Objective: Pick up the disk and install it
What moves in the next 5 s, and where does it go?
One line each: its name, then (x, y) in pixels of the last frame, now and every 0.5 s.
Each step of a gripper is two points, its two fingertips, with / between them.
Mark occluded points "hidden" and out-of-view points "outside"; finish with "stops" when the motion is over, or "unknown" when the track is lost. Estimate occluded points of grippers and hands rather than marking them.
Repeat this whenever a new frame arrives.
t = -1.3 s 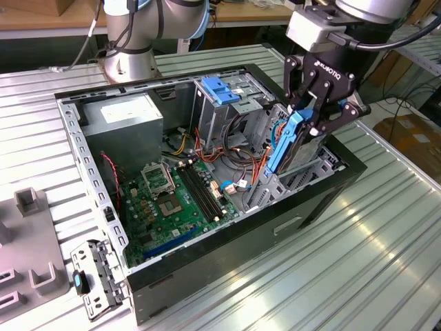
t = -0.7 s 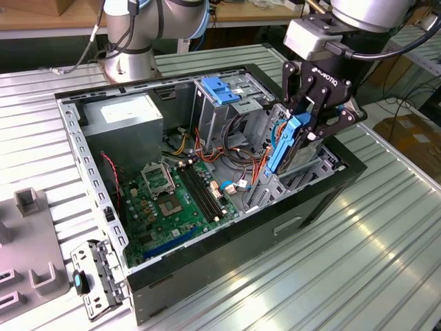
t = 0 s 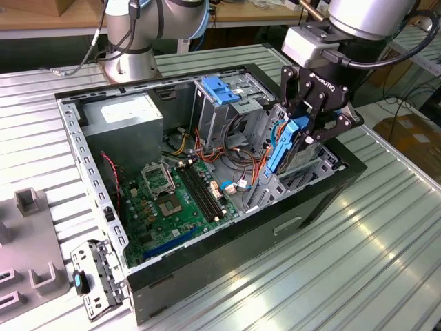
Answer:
hard disk in blue caddy: (294, 150) (292, 153) (291, 157) (289, 160) (289, 161) (288, 163) (285, 172) (283, 177) stops
gripper: (291, 137)/(302, 149) (290, 140)/(301, 152) (289, 143)/(299, 155) (288, 146)/(298, 157) (288, 146)/(298, 157) (288, 146)/(298, 157) (286, 144)/(300, 159) (287, 146)/(299, 158) (292, 152)/(293, 152) stops

